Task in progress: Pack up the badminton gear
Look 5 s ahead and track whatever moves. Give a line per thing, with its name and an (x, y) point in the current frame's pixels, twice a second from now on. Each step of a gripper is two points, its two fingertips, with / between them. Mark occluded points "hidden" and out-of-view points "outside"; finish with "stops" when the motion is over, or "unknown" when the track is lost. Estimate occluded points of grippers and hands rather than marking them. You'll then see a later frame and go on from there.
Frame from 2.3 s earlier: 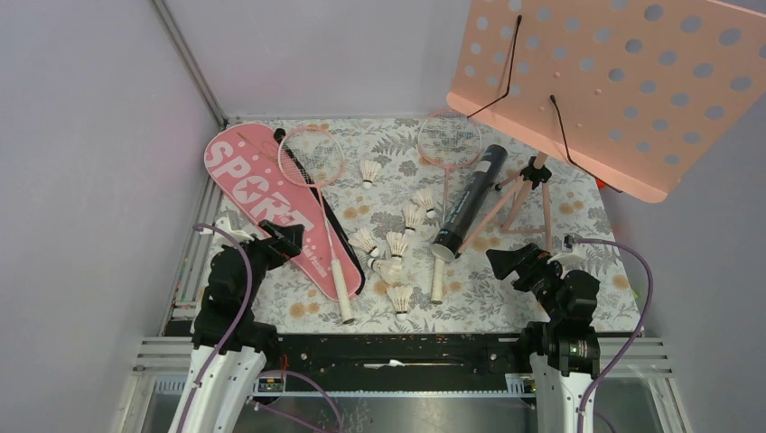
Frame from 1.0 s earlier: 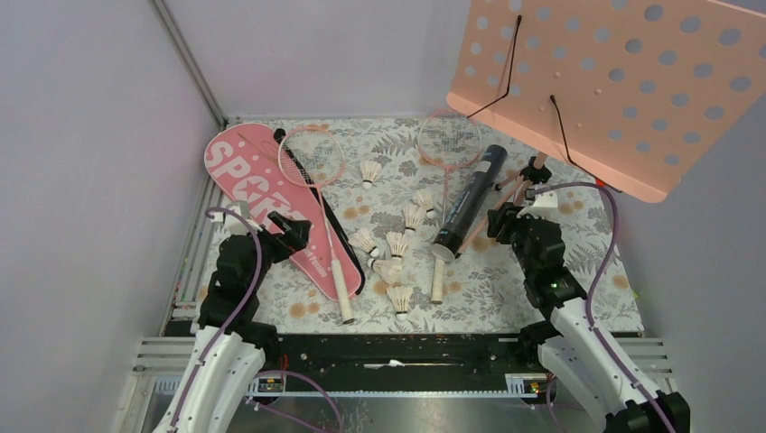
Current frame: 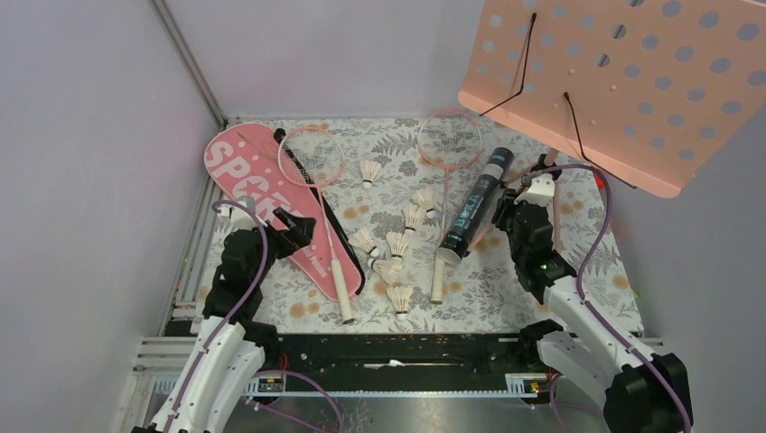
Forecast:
pink music stand: (615, 92) (608, 82) (607, 72) (640, 64) stops
black shuttlecock tube: (475, 206) (479, 207) (480, 207) (480, 207) (480, 207) (480, 207) (480, 205) (480, 189) (477, 173) (428, 214) (406, 245)
robot's left gripper: (287, 230)/(313, 219) (288, 230)/(313, 218) (287, 229)/(313, 218) (287, 231)/(313, 219) (287, 232)/(313, 220) (289, 233)/(314, 221) (291, 235)/(316, 222) (292, 236)/(317, 224) (321, 217)/(346, 217) (388, 209)/(388, 254) (412, 232)/(396, 267)
robot's right gripper: (500, 199)/(514, 201) (513, 189)/(521, 190) (554, 183)/(559, 185) (560, 169)/(565, 171) (547, 171)/(565, 179) (508, 192)/(540, 206) (471, 226)/(501, 239) (460, 224)/(482, 234) (464, 210)/(488, 215) (439, 262)/(456, 258) (427, 288)/(440, 282)

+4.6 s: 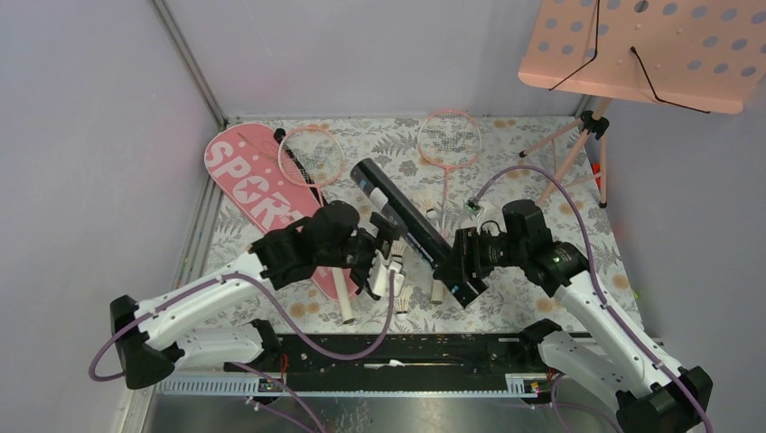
black shuttlecock tube: (416, 231) (402, 251) (404, 249) (390, 251) (384, 253) (383, 255) (384, 264) (378, 261) (334, 232) (306, 222) (312, 232)
robot's left gripper: (402, 229)/(390, 268) (416, 236)/(403, 263) (415, 227)/(414, 254) (382, 234)/(392, 259) (380, 238)/(390, 262) (380, 241)/(388, 266) (386, 244)/(394, 270) (374, 242)/(384, 267) (335, 210)/(362, 223) (304, 219)/(332, 225) (310, 227)/(337, 235)
robot's right gripper: (434, 275)/(448, 270) (427, 291)/(439, 285) (461, 259)/(486, 244) (460, 259)/(477, 247) (447, 259)/(456, 252) (450, 254)/(450, 254) (466, 265)/(466, 265) (486, 261)/(486, 261) (486, 269)/(486, 269) (443, 261)/(475, 261) (397, 285)/(412, 269)

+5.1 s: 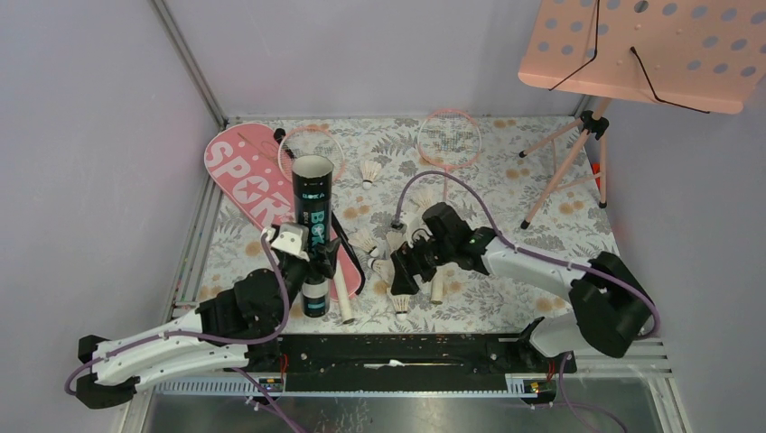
black shuttlecock tube: (314, 234) (320, 237) (349, 246) (375, 258) (378, 263) (377, 264) (373, 264) (364, 259) (348, 248) (335, 239) (337, 242)
white shuttlecock: (400, 298) (403, 304) (433, 253) (444, 218) (422, 224) (413, 234) hidden hidden hidden hidden hidden
robot's left gripper: (312, 228)/(338, 237) (317, 230)/(343, 241) (343, 240)/(365, 258) (364, 253)/(380, 276) (365, 256)/(380, 279) (366, 259)/(380, 283) (362, 257)/(377, 281) (357, 252)/(374, 275) (331, 233)/(355, 247) stops
robot's right gripper: (392, 292)/(405, 275) (397, 296)/(398, 296) (432, 248)/(432, 248) (466, 213)/(466, 213) (415, 230)/(415, 230) (395, 244)/(395, 244) (389, 245)/(393, 238) (443, 213)/(470, 185) (408, 265)/(435, 265) (377, 269)/(394, 271) (382, 265)/(384, 265)

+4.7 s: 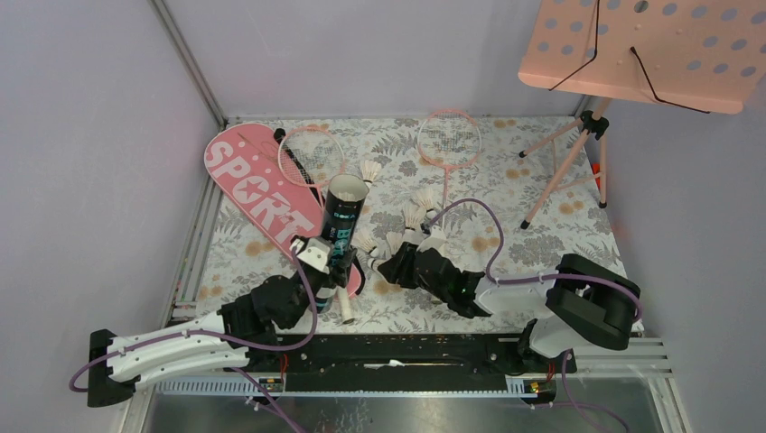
black shuttlecock tube: (335, 240) (339, 243) (360, 256) (377, 264) (383, 264) (384, 266) (383, 271) (378, 276) (361, 261) (315, 242) (275, 242)
white shuttlecock: (385, 269) (384, 264) (434, 228) (460, 210) (452, 226) (446, 240) (433, 248) hidden hidden hidden hidden
robot's left gripper: (330, 234)/(355, 247) (333, 236)/(357, 251) (356, 248)/(374, 271) (370, 255)/(384, 280) (373, 255)/(387, 280) (375, 256)/(388, 281) (379, 261)/(389, 288) (376, 267)/(385, 294) (367, 257)/(381, 282) (297, 230)/(325, 233) (272, 240)/(299, 236)
robot's right gripper: (379, 266)/(390, 268) (385, 263)/(385, 263) (446, 229)/(446, 229) (461, 222)/(461, 222) (456, 230)/(456, 230) (447, 251)/(447, 251) (420, 266)/(420, 266) (399, 276)/(400, 269) (440, 262)/(457, 216) (410, 232)/(439, 200) (368, 258)/(365, 223)

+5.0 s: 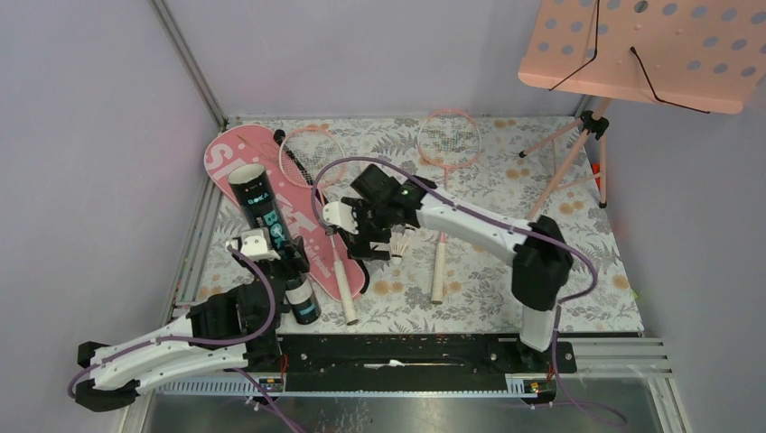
black shuttlecock tube: (274, 243) (282, 244) (283, 244) (294, 243) (336, 250) (378, 259) (377, 264) (376, 267) (375, 262) (349, 246) (324, 237)
white shuttlecock: hidden (367, 243) (374, 248) (376, 236) (417, 220) (458, 209) (436, 230) hidden hidden hidden hidden
robot's left gripper: (272, 240)/(299, 236) (278, 241)/(306, 239) (278, 242)/(305, 239) (282, 241)/(309, 240) (336, 244)/(358, 260) (362, 251)/(378, 274) (367, 254)/(382, 278) (370, 257)/(382, 282) (367, 252)/(382, 275) (345, 238)/(367, 255) (312, 230)/(339, 237)
robot's right gripper: (368, 258)/(363, 225) (369, 247)/(362, 221) (370, 250)/(367, 239) (368, 239)/(368, 239) (428, 220)/(428, 220) (452, 212)/(452, 212) (420, 245)/(420, 245) (402, 257)/(402, 256) (413, 251)/(428, 223) (445, 226)/(478, 204) (388, 236)/(411, 219)

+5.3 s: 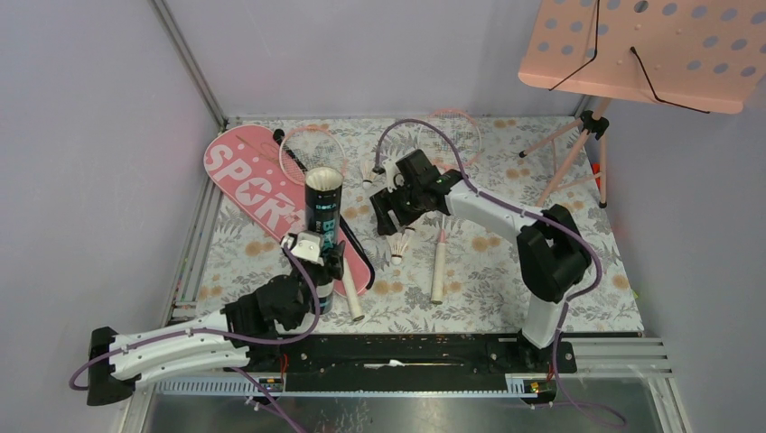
black shuttlecock tube: (322, 238) (327, 239) (347, 244) (383, 255) (383, 259) (382, 258) (378, 255) (319, 234) (299, 233) (306, 234) (328, 236)
white shuttlecock: (397, 246) (401, 248) (417, 235) (445, 216) (424, 228) hidden hidden hidden hidden hidden hidden
robot's left gripper: (316, 232)/(342, 240) (318, 233)/(345, 241) (338, 239)/(362, 253) (370, 252)/(386, 275) (372, 253)/(387, 277) (369, 254)/(384, 277) (366, 250)/(382, 272) (312, 230)/(339, 236) (294, 229)/(322, 230) (299, 231)/(327, 233) (319, 231)/(345, 239)
robot's right gripper: (380, 233)/(398, 220) (392, 243)/(392, 243) (422, 222)/(422, 222) (452, 216)/(452, 216) (418, 228)/(418, 228) (395, 238)/(395, 237) (429, 226)/(453, 198) (429, 197)/(462, 182) (396, 204)/(421, 192) (406, 214)/(414, 210) (422, 210)/(422, 210)

